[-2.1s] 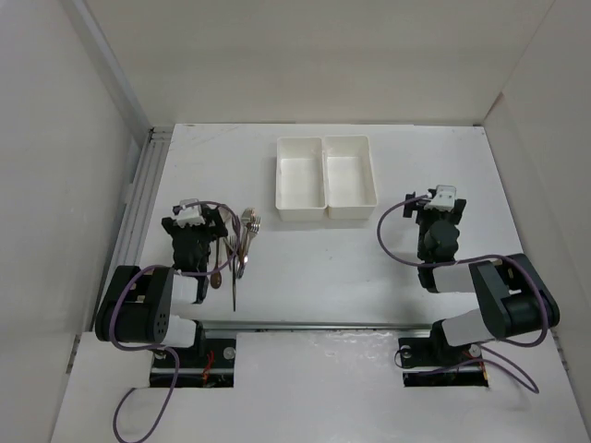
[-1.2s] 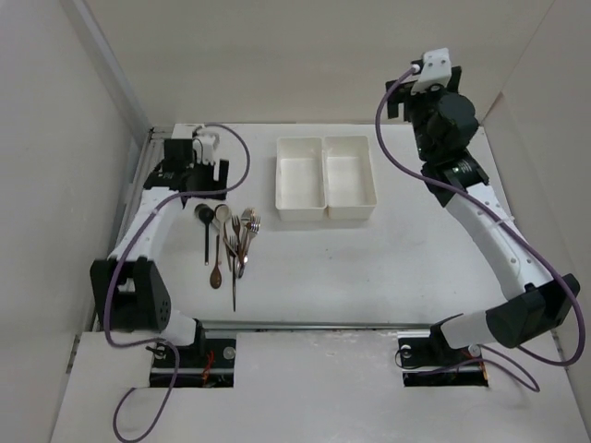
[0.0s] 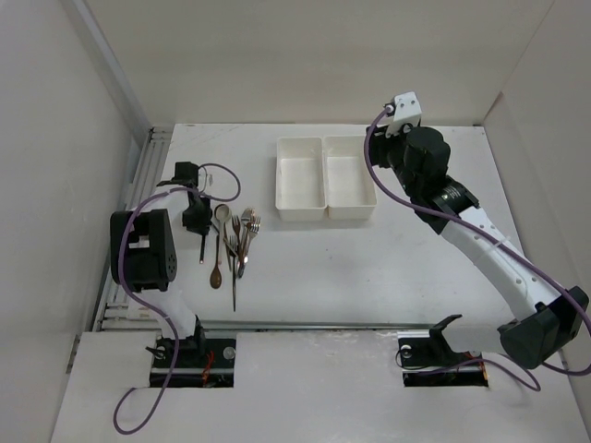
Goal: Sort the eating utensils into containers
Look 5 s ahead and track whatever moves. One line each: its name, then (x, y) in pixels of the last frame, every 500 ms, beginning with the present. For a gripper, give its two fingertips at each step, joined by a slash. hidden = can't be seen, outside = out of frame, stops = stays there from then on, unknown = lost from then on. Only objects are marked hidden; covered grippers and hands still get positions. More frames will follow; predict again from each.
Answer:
black spoon: (203, 233) (203, 182) (255, 175) (308, 179) (308, 177) (308, 177) (308, 177) (308, 177) (304, 177) (296, 176) (296, 176)
beige spoon: (226, 232) (226, 232) (226, 232) (226, 232) (226, 232) (223, 233) (223, 214) (260, 176) (307, 174) (307, 183) (306, 183)
brown wooden spoon: (216, 264) (216, 264) (216, 264) (216, 264) (216, 264) (212, 264) (205, 264) (204, 264) hidden (204, 264) (204, 264)
robot's left gripper: (204, 233)/(208, 233) (204, 209)/(207, 208) (292, 129)/(295, 129) (277, 150)/(292, 150) (229, 230)/(240, 230) (219, 228)/(229, 229) (221, 230)/(224, 230) (274, 124)/(277, 124) (285, 169)/(302, 169) (212, 207)/(229, 203) (208, 234)/(220, 230)
robot's right gripper: (369, 137)/(392, 130) (360, 141)/(384, 132) (339, 155)/(368, 141) (349, 154)/(380, 140) (343, 160)/(372, 147) (346, 158)/(376, 145) (348, 159)/(378, 146) (349, 159)/(380, 146) (362, 155)/(396, 143) (355, 160)/(387, 147) (357, 170)/(388, 157)

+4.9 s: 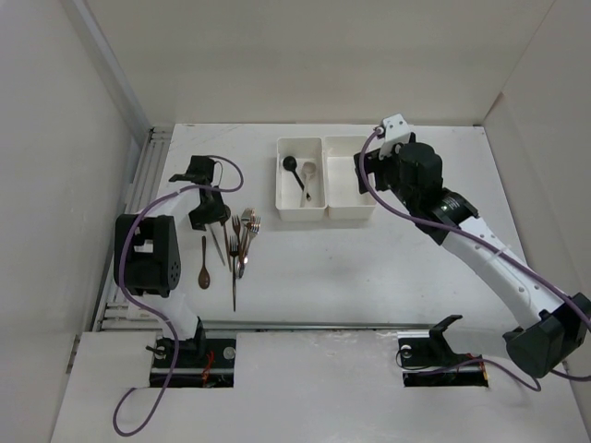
silver spoon: (211, 233) (213, 230) (244, 200) (296, 155) (297, 176) (296, 182) stops
copper spoon: (225, 234) (226, 234) (226, 234) (226, 234) (226, 234) (226, 234) (222, 236) (223, 196) (296, 177) stops
robot's left gripper: (207, 228)/(221, 224) (214, 233)/(217, 232) (213, 176)/(216, 175) (295, 160)/(298, 160) (264, 163)/(285, 161) (220, 231)/(231, 229) (218, 232)/(224, 231) (221, 214)/(224, 214) (292, 138)/(297, 137) (269, 156)/(289, 156) (193, 256)/(219, 263)
robot's right gripper: (357, 167)/(388, 155) (360, 169)/(392, 157) (362, 166)/(395, 155) (425, 195)/(457, 204) (422, 202)/(453, 210) (415, 205)/(441, 210) (419, 202)/(447, 208) (418, 202)/(445, 208) (415, 200)/(443, 205) (416, 200)/(445, 204) (409, 202)/(438, 204)

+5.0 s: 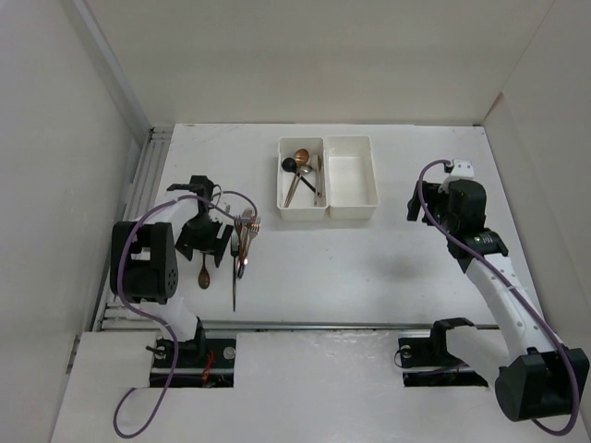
brown wooden spoon: (204, 264) (199, 266) (215, 216) (308, 177) (306, 187) stops
brown wooden fork: (239, 237) (239, 237) (239, 237) (239, 237) (239, 237) (236, 241) (232, 239) (227, 235) (228, 232) (249, 161) (333, 146)
black fork: (234, 271) (234, 271) (234, 271) (234, 271) (234, 271) (231, 271) (226, 271) (220, 269) (219, 269) (207, 265) (204, 264)
robot's left gripper: (192, 258)/(218, 265) (202, 264)/(204, 265) (203, 192)/(206, 192) (306, 169)/(312, 170) (252, 172)/(272, 174) (230, 246)/(238, 248) (219, 241)/(231, 245) (223, 212)/(237, 216) (228, 231)/(231, 232) (238, 175)/(241, 175) (354, 138)/(356, 138)
robot's right gripper: (409, 203)/(438, 204) (414, 200)/(444, 203) (415, 202)/(445, 204) (416, 201)/(447, 204) (416, 204)/(447, 205) (404, 205)/(435, 205) (409, 202)/(440, 203) (409, 203)/(440, 203) (410, 203)/(442, 203) (392, 202)/(423, 197) (383, 188)/(414, 183)

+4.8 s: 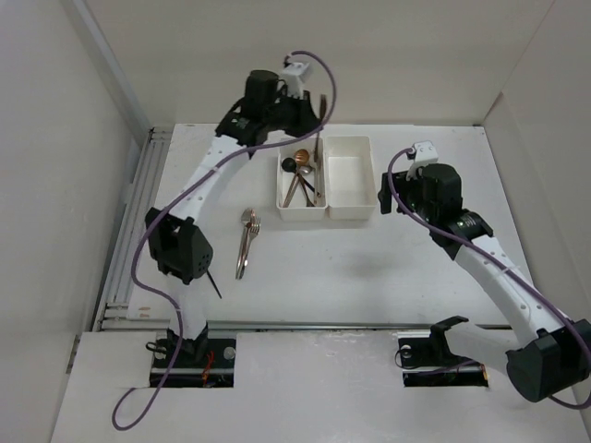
brown wooden fork: (319, 127) (356, 177) (363, 187) (363, 187) (363, 187) hidden hidden hidden (363, 187) stops
black fork: (204, 264) (204, 264) (204, 264) (204, 264) (201, 262) (203, 187) (234, 125) (259, 122) (313, 128) (336, 170) (337, 182)
robot's left gripper: (319, 125)/(321, 126) (348, 159)/(362, 161) (221, 148)/(249, 149) (189, 250)/(214, 259) (197, 269)/(201, 270) (205, 203)/(208, 203) (251, 114)/(253, 114) (269, 131)/(271, 131) (246, 147)/(278, 150) (229, 224)/(250, 231) (238, 236)/(246, 239)
robot's right gripper: (379, 193)/(409, 187) (392, 185)/(425, 181) (359, 203)/(389, 194) (350, 207)/(380, 197) (359, 202)/(391, 194) (352, 203)/(382, 192) (271, 154)/(297, 132) (264, 152)/(272, 145) (307, 146)/(308, 145) (341, 188)/(353, 186) (333, 170)/(355, 166)

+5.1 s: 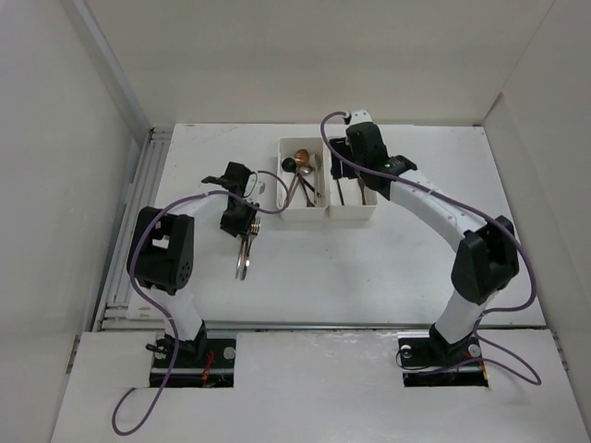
slim silver fork: (242, 242) (237, 239) (257, 142) (344, 155) (352, 178) stops
copper fork: (246, 242) (244, 240) (246, 182) (246, 169) hidden (246, 169) (246, 169) (247, 167) (286, 124) (295, 119) (334, 136)
thick-handled silver fork: (250, 247) (261, 250) (266, 251) stops
robot's left gripper: (238, 236)/(246, 238) (240, 234)/(243, 235) (259, 139)/(262, 139) (346, 151)/(349, 151) (308, 109)/(340, 115) (224, 140)/(252, 144) (235, 171)/(255, 175) (247, 165)/(249, 165) (288, 98)/(290, 98) (297, 123)/(299, 123) (277, 133)/(307, 140)
robot's right gripper: (336, 166)/(358, 162) (342, 168)/(365, 163) (356, 158)/(380, 155) (391, 153)/(417, 154) (383, 165)/(410, 163) (356, 172)/(381, 164) (355, 173)/(380, 165) (342, 180)/(373, 167) (276, 151)/(301, 137) (286, 144)/(291, 143) (330, 148)/(331, 148)

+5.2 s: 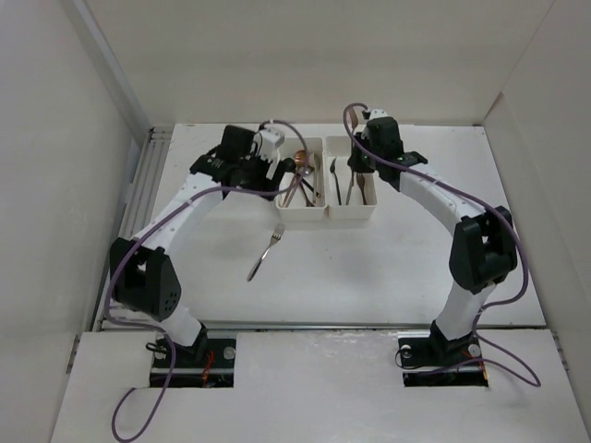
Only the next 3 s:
copper fork: (356, 144) (335, 177) stops
thick-handled silver fork: (266, 251) (267, 252) (269, 261) (306, 224) (344, 173) (351, 168) (350, 181)
robot's left gripper: (252, 178)/(278, 193) (257, 240)/(276, 257) (273, 253)/(274, 255) (309, 242)/(309, 245) (350, 151)/(352, 152) (340, 131)/(367, 137) (106, 114)/(141, 92)
robot's right gripper: (349, 162)/(350, 162) (335, 181)/(357, 177) (343, 163)/(366, 160) (363, 147)/(388, 146) (395, 143)/(423, 145) (409, 155)/(445, 157) (428, 158)/(466, 160)

